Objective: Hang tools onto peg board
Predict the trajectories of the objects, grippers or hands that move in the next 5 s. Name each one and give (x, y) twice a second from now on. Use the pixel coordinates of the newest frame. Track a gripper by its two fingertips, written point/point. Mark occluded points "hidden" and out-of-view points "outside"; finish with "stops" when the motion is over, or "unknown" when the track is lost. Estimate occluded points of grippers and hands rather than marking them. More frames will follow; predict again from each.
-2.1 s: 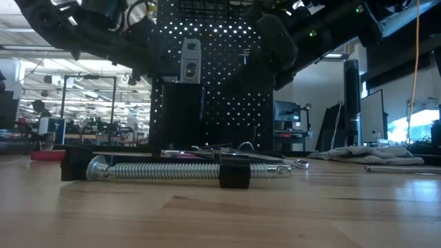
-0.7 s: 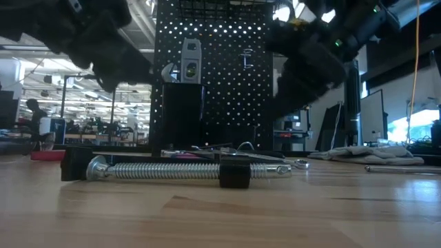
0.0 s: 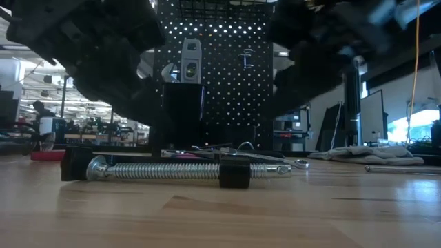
black C-clamp: (174, 167) (174, 167) (174, 167) (174, 167) (174, 166) (175, 164) (176, 162) (183, 160) (190, 158) (193, 155) (194, 151)
robot's left gripper: (171, 130)/(165, 124) (177, 157)/(171, 153) (157, 182)/(151, 183) (156, 190)/(149, 193) (160, 188)/(152, 191) (160, 188)/(155, 190) (164, 169)/(160, 169) (170, 164)/(169, 164) (174, 160)/(173, 160) (180, 155)/(180, 154) (177, 157)/(178, 156)
robot's right gripper: (271, 112)/(264, 119) (301, 119)/(290, 120) (294, 116)/(286, 117) (293, 116)/(285, 116) (292, 116)/(284, 116) (292, 117)/(284, 116) (307, 108)/(293, 107) (307, 121)/(291, 124) (286, 166)/(270, 156) (267, 173)/(255, 156) (261, 161)/(258, 155)

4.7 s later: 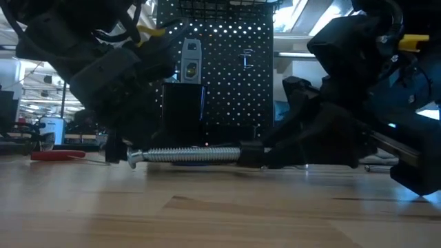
black C-clamp: (193, 154) (195, 149) (204, 144) (200, 144) (200, 144) hidden hidden hidden hidden hidden (204, 2)
robot's left gripper: (178, 157)/(178, 156) (177, 160)/(177, 158) (173, 112)/(166, 101) (190, 144)/(185, 147) (203, 146)/(202, 147) (179, 108)/(179, 108) outside outside outside outside outside
robot's right gripper: (263, 167)/(258, 160) (260, 145)/(257, 141) (259, 127)/(258, 126) (254, 125)/(253, 125) (253, 124)/(252, 124) (291, 90)/(277, 105) (307, 80)/(295, 89) (292, 100)/(283, 106) (285, 103)/(278, 108) stops

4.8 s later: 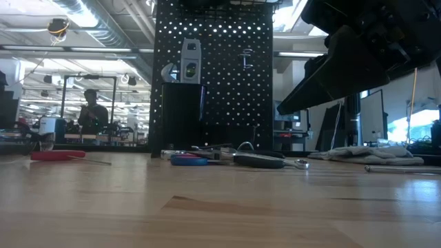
robot's left gripper: outside outside outside outside outside outside outside (175, 93)/(176, 78) (182, 134)/(182, 126) (178, 142)/(181, 134) (176, 156)/(178, 153)
robot's right gripper: (287, 105)/(280, 109) (287, 105)/(280, 109) (287, 105)/(279, 109) (288, 105)/(280, 110) (288, 105)/(280, 110) (292, 107)/(282, 111) (298, 110)/(284, 118) (265, 133)/(263, 132) (281, 138)/(275, 139) (298, 157)/(292, 156) (296, 162)/(291, 161)

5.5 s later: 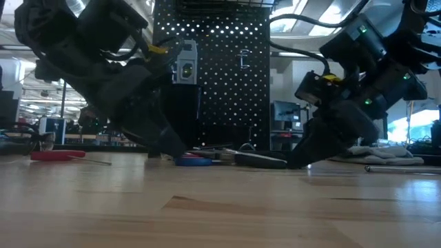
black-handled pliers: (240, 157) (238, 154) (242, 156) (245, 159) (242, 159) (235, 158) (224, 157) stops
silver combination wrench: (268, 158) (283, 156) (290, 159) (298, 163) (297, 165) stops
black binder clip: (255, 152) (256, 151) (274, 154) (291, 157) stops
robot's left gripper: (181, 156)/(184, 153) (183, 144)/(186, 138) (182, 142)/(185, 134) (182, 143)/(185, 136) (181, 145)/(183, 138) (181, 145)/(184, 137) (173, 137)/(182, 121) (172, 145)/(177, 136) (169, 150)/(174, 143) stops
robot's right gripper: (293, 176)/(291, 174) (297, 164)/(297, 164) (302, 163)/(301, 163) (298, 127)/(292, 135) (283, 161)/(282, 161) (277, 160)/(277, 160) (283, 134)/(283, 134) (264, 119)/(263, 124) (243, 157)/(241, 162) (244, 165)/(244, 164) (247, 165)/(247, 164)

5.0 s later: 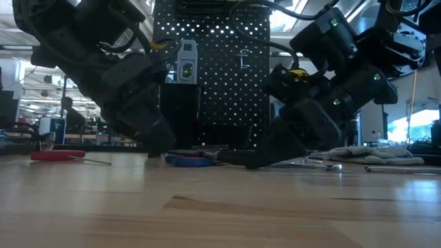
black-handled pliers: (221, 157) (219, 122) (216, 96) (211, 81) (208, 72) (196, 64) (169, 47) (151, 43) (169, 86) (169, 95) (170, 102)
robot's left gripper: (168, 150)/(173, 143) (161, 133)/(172, 117) (174, 101)/(185, 76) (183, 84)/(191, 60) (185, 79)/(190, 67) (189, 59)/(190, 57) (148, 22)/(149, 21) (142, 13)/(143, 13) (171, 38)/(172, 38) (179, 77)/(180, 77) (167, 64)/(172, 60)
robot's right gripper: (247, 165)/(247, 164) (242, 123)/(242, 124) (231, 96)/(232, 97) (215, 72)/(216, 73) (214, 66)/(215, 67) (209, 59)/(213, 65) (252, 57)/(247, 68) (247, 57)/(244, 67) (245, 61)/(243, 70) (246, 68)/(244, 77) (252, 73)/(249, 81)

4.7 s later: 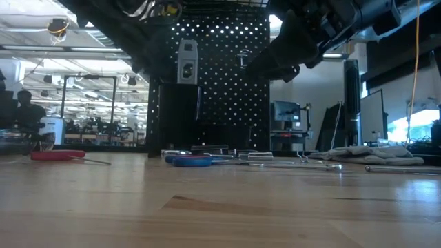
blue and red scissors: (215, 161) (215, 161) (215, 161) (215, 161) (215, 161) (214, 161) (205, 163) (197, 165) (206, 163) (207, 163) (210, 159)
robot's left gripper: (178, 81)/(181, 80) (149, 41)/(149, 29) (122, 55)/(115, 37) (150, 101)/(148, 90) (184, 140)/(187, 136) (184, 165)/(191, 165) (156, 177)/(156, 178) (151, 168)/(146, 173) (152, 135)/(151, 135) (137, 162)/(137, 167) (158, 153)/(158, 160)
robot's right gripper: (247, 67)/(244, 76) (266, 62)/(260, 72) (288, 55)/(278, 70) (278, 92)/(270, 101) (248, 117)/(247, 120) (244, 141)/(243, 139) (274, 152)/(268, 150) (259, 138)/(247, 142) (256, 162)/(249, 167) (251, 157)/(247, 166) (248, 169)/(244, 172)

